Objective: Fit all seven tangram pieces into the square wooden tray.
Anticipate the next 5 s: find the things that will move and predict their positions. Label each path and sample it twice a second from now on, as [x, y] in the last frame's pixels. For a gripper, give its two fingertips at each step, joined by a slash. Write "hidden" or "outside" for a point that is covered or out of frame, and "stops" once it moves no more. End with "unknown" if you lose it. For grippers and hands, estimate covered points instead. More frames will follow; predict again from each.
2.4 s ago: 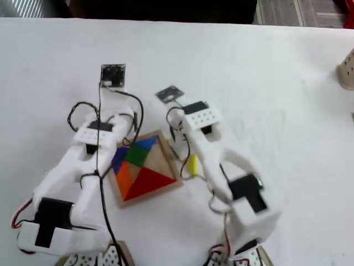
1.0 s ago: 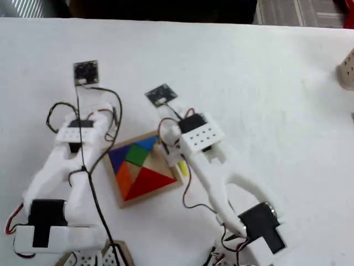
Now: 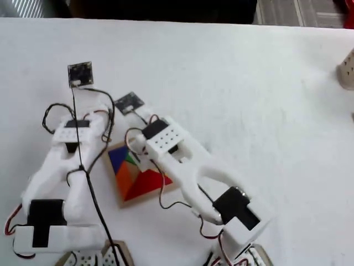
yellow triangle piece: hidden hidden [175, 145] [175, 145] [175, 145] [176, 155] [178, 164] [182, 163] [178, 162] [169, 156] [147, 148]
left gripper: [96, 136]/[91, 136] [108, 137]/[102, 137] [119, 138]/[113, 137] [113, 149]/[107, 148] [103, 161]/[97, 161] [107, 164]/[101, 163] [111, 166]/[106, 165] [111, 166]/[106, 165] [106, 164]/[101, 163] stops
right gripper: [150, 162]/[161, 153] [174, 151]/[186, 144] [198, 139]/[211, 135] [199, 136]/[210, 134] [194, 135]/[201, 134] [186, 142]/[192, 140] [177, 149]/[183, 146] [200, 151]/[206, 150] [194, 165]/[200, 163] [181, 164]/[186, 162] [164, 166]/[170, 162]

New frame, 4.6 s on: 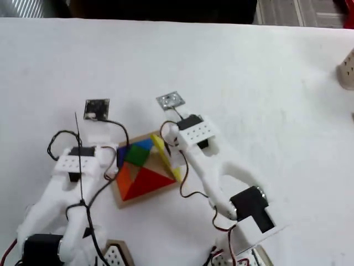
yellow triangle piece: [168, 154] [146, 148] [142, 148] [142, 148] [138, 151] [134, 154] [139, 164] [143, 169] hidden hidden [149, 161]
left gripper: [105, 162]/[99, 162] [105, 162]/[99, 162] [103, 162]/[98, 162] [101, 162]/[95, 162] [92, 159]/[87, 160] [82, 155]/[77, 156] [80, 154]/[75, 156] [78, 154]/[73, 155] stops
right gripper: [178, 163]/[184, 161] [166, 164]/[171, 160] [169, 156]/[174, 153] [165, 154]/[171, 151] [157, 151]/[163, 148] [147, 148]/[153, 144] [150, 156]/[155, 152] [145, 165]/[150, 161] [142, 168]/[147, 164] [144, 168]/[150, 164] [161, 161]/[167, 157]

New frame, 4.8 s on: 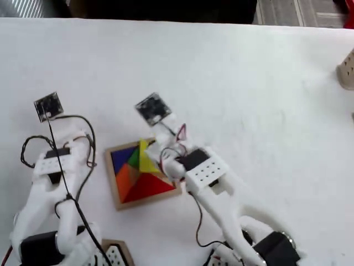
yellow triangle piece: [149, 161] [149, 161] [155, 167] hidden hidden [159, 166] hidden [161, 166] stops
right gripper: [159, 157]/[165, 153] [164, 167]/[170, 163] [169, 173]/[174, 170] [155, 178]/[160, 174] [150, 174]/[156, 170] [154, 162]/[160, 158] [154, 163]/[159, 159] [161, 164]/[167, 161] [158, 159]/[164, 155] [160, 166]/[166, 162] [189, 158]/[195, 155]

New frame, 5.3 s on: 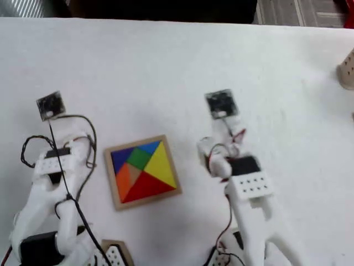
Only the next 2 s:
left gripper: [78, 152]/[72, 154] [84, 161]/[78, 162] [90, 169]/[84, 169] [93, 181]/[87, 180] [93, 181]/[87, 180]
right gripper: [210, 150]/[216, 148] [222, 170]/[228, 168] [233, 190]/[240, 189] stops

